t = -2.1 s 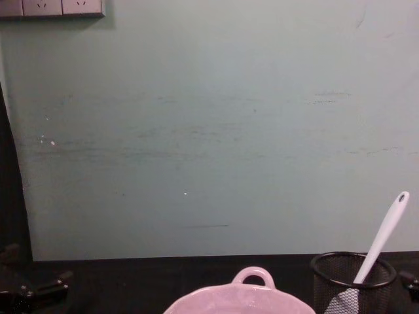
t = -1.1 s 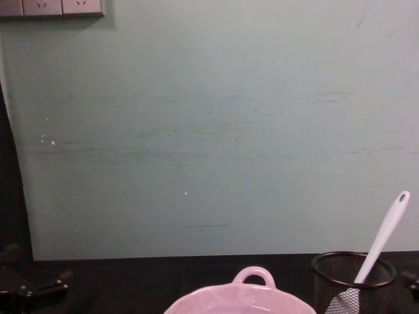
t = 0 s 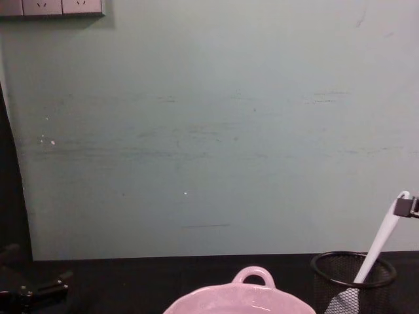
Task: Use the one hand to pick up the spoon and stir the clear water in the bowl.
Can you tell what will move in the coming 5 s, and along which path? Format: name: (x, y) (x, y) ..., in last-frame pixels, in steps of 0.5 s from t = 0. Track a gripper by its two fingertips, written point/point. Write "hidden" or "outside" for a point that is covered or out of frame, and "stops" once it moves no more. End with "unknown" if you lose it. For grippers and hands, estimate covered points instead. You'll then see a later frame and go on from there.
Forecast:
white silicone spatula: (369, 263) (369, 263) (369, 263) (369, 263) (369, 256) (370, 220) (351, 161) (281, 165) (240, 237) (217, 267) (225, 266)
robot's right gripper: (398, 207)/outside (368, 207)/(402, 228) (370, 207)/(400, 226) (379, 212)/(393, 222) (387, 216)/(391, 219) (386, 162)/(390, 162) (368, 85)/(371, 84) (266, 93)/(269, 92) (234, 182)/(238, 179) (208, 215)/(212, 212) (225, 197)/(230, 194)

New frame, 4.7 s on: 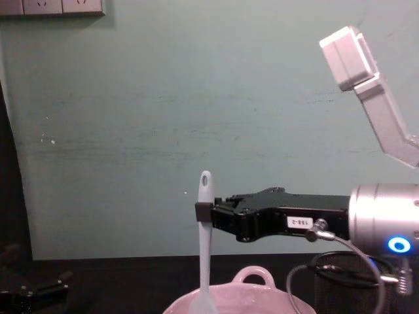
white silicone spatula: (204, 268) (238, 265) (230, 279) (216, 262) (253, 257) (223, 271) (220, 256) (256, 252) (224, 274) (213, 261) (258, 251)
robot's right gripper: (201, 210)/(206, 207) (241, 197)/(246, 193) (226, 216)/(231, 212) (194, 208)/(200, 204) (249, 199)/(254, 195) (220, 208)/(226, 205) (202, 198)/(208, 196) (251, 194)/(257, 190) (224, 218)/(230, 215) (190, 204)/(196, 201) (248, 189)/(255, 186)

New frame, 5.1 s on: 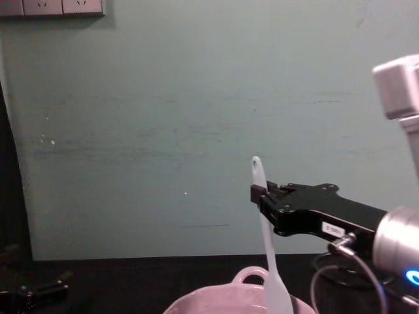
white silicone spatula: (270, 249) (236, 290) (200, 277) (236, 269) (266, 262) (285, 260) (249, 271) (204, 273) (233, 257) (244, 260) (207, 275)
robot's right gripper: (256, 191)/(262, 189) (219, 229)/(226, 226) (182, 219)/(189, 216) (220, 203)/(226, 200) (247, 212)/(254, 209) (283, 203)/(288, 199) (242, 204)/(247, 201) (201, 216)/(207, 213) (230, 202)/(235, 199) (244, 201)/(250, 198) (193, 219)/(199, 216)

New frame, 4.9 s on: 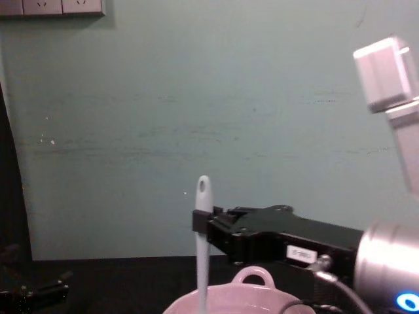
white silicone spatula: (202, 279) (224, 258) (260, 264) (237, 262) (228, 257) (272, 242) (296, 181) (353, 172) (374, 211) (368, 248) (368, 258)
robot's right gripper: (199, 218)/(205, 214) (214, 204)/(221, 201) (251, 209)/(257, 205) (200, 219)/(207, 216) (218, 204)/(225, 201) (265, 189)/(272, 187) (293, 120)/(300, 121) (383, 90)/(389, 92) (389, 148)/(394, 150) (378, 191)/(382, 194) (379, 200)/(383, 203)

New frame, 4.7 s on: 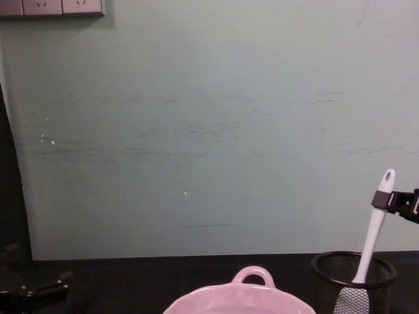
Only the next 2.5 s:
robot's right gripper: (378, 198)/(383, 201) (378, 199)/(383, 202) (367, 194)/(387, 206) (362, 195)/(397, 208) (386, 222)/outside outside

